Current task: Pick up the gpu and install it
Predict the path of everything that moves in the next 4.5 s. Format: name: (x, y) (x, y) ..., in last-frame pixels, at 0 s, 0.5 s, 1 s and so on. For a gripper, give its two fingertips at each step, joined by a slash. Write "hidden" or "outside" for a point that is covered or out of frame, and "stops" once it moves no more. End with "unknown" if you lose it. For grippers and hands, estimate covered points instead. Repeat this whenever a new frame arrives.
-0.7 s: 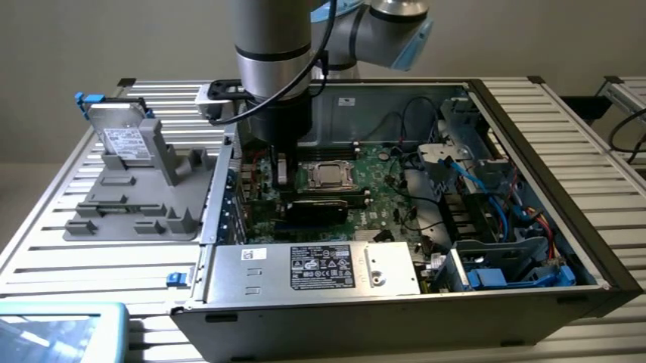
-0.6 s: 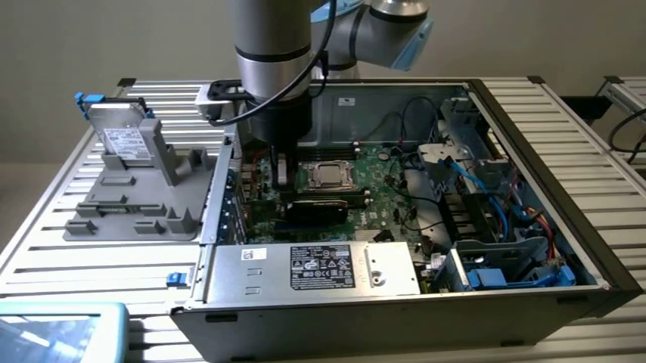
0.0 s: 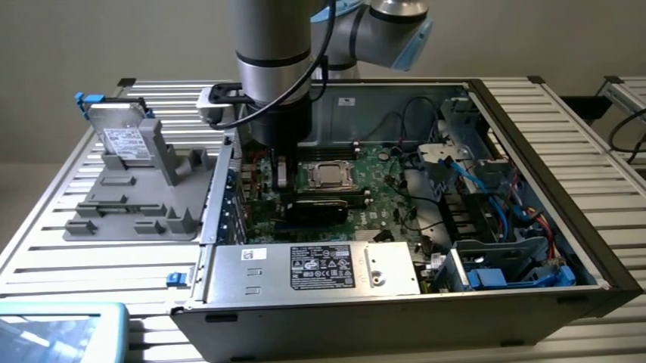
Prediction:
gripper: (288, 197)/(288, 198) (289, 200)/(289, 201) (288, 200)/(288, 201) (288, 192)/(288, 193) (300, 192)/(300, 193) (305, 196)/(305, 196) (307, 199)/(307, 200) (306, 202)/(306, 202) (305, 198)/(305, 199) (304, 188)/(304, 189)

